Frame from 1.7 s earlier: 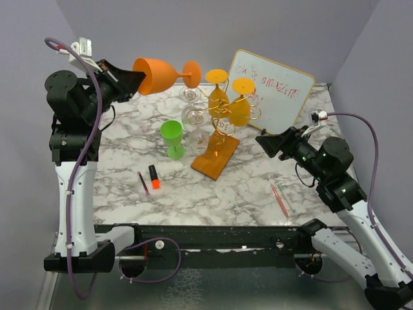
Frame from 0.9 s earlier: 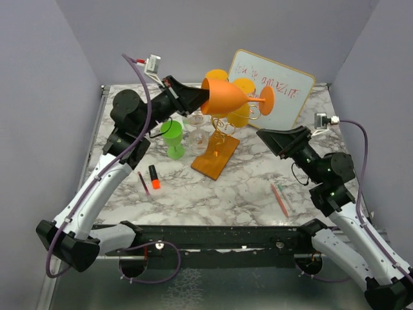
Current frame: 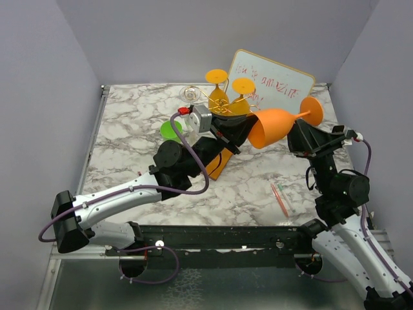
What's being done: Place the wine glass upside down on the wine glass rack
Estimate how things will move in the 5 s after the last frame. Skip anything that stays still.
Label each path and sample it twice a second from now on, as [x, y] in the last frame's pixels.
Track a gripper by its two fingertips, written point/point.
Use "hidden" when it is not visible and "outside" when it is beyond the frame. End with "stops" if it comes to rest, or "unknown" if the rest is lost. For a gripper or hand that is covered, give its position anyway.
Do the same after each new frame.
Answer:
orange wine glass: [280, 124] [279, 129] [281, 133] [279, 138] [274, 145] [270, 146] [267, 145] [267, 128] [252, 127] [242, 127] [231, 127]
robot's left gripper: [258, 114]/[258, 114] [258, 122]/[258, 122] [240, 121]/[251, 134] [229, 117]/[248, 138] [245, 118]/[264, 130] [263, 129]/[270, 130] [272, 134]/[272, 134] [265, 119]/[265, 119] [251, 111]/[251, 111] [241, 111]/[241, 111] [229, 105]/[229, 105]
robot's right gripper: [298, 118]/[288, 119] [296, 115]/[293, 116] [296, 119]/[296, 119] [296, 121]/[296, 121] [277, 135]/[278, 134] [270, 141]/[270, 140] [266, 139]/[267, 138] [263, 148]/[276, 131] [272, 144]/[287, 130] [275, 141]/[291, 128] [276, 140]/[291, 128]

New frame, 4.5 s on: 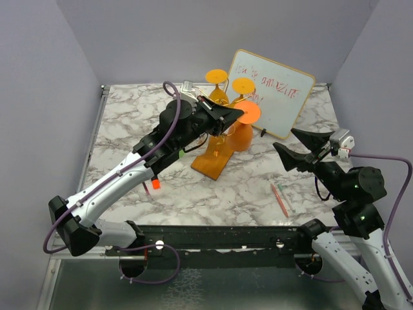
orange wine glass: [243, 127] [232, 127] [221, 127] [221, 131] [221, 135] [225, 141] [224, 144] [223, 145] [229, 143] stops
robot's left gripper: [242, 111]/[242, 111] [230, 105]/[230, 105] [222, 110]/[222, 110] [222, 117]/[222, 117] [223, 122]/[223, 122] [228, 128]/[228, 128] [228, 128]/[232, 124] [224, 130]/[236, 123] [220, 130]/[235, 132] [199, 118]/[221, 126] [173, 89]/[199, 87]

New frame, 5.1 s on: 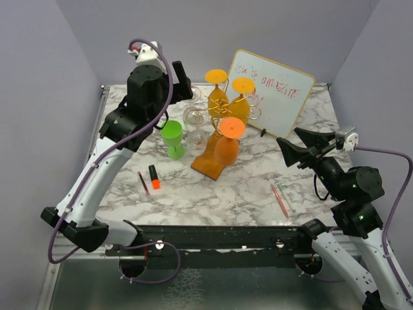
green wine glass: [173, 138] [173, 138] [173, 138] [169, 133] [154, 113] [156, 85] [192, 84] [238, 101] [263, 119] [263, 125] [263, 129]
robot's left gripper: [162, 84]/[187, 80] [136, 116]/[155, 105] [153, 136]/[166, 129] [155, 132]/[155, 132] [139, 112]/[139, 112] [126, 80]/[126, 80] [163, 76]/[163, 76] [223, 95]/[223, 95] [244, 111]/[244, 111] [245, 116]/[245, 116] [243, 122]/[243, 122]
robot's right gripper: [279, 136]/[295, 127] [283, 138]/[299, 128] [281, 138]/[297, 129] [280, 138]/[296, 129] [278, 138]/[294, 129] [268, 136]/[283, 129] [260, 133]/[268, 127] [268, 133]/[270, 127] [283, 121]/[276, 122] [281, 115]/[276, 118] [277, 115]/[274, 117]

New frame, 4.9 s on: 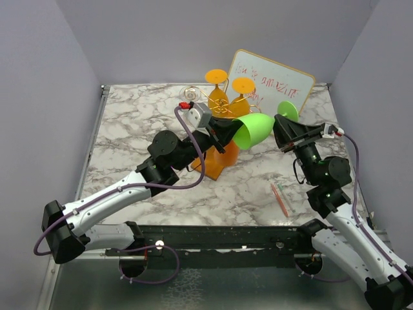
green wine glass: [261, 127] [269, 133] [276, 139] [278, 144] [277, 145] [277, 143] [276, 138] [275, 131] [270, 126] [262, 121] [254, 117]
robot's left gripper: [244, 121]/[244, 121] [237, 127]/[243, 134] [225, 116]/[241, 132] [261, 116]/[278, 125] [276, 131]/[285, 132] [282, 133]/[282, 133] [273, 117]/[273, 117] [275, 111]/[275, 111] [275, 100]/[275, 100] [264, 97]/[264, 97] [255, 96]/[255, 96]
robot's right gripper: [278, 114]/[274, 118] [280, 115]/[279, 116] [292, 124]/[292, 125] [287, 134]/[289, 133] [277, 141]/[279, 139] [275, 143]/[280, 138] [277, 149]/[290, 135] [283, 148]/[293, 137] [288, 146]/[299, 136] [291, 145]/[302, 136] [293, 142]/[305, 134]

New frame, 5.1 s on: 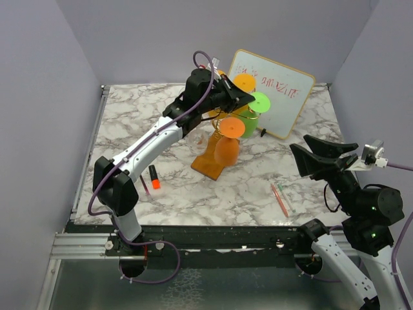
green wine glass: [252, 116] [248, 112] [245, 113] [244, 115] [245, 119] [246, 118] [248, 117] [249, 116] [250, 120] [252, 124] [252, 124]
robot's left gripper: [253, 97]/[253, 97] [248, 93]/[248, 93] [244, 97]/[244, 97] [244, 96]/[244, 96] [247, 102]/[247, 102] [253, 107]/[253, 107] [258, 103]/[258, 103] [253, 99]/[253, 99] [247, 99]/[250, 97] [232, 95]/[237, 92] [189, 90]/[201, 86]

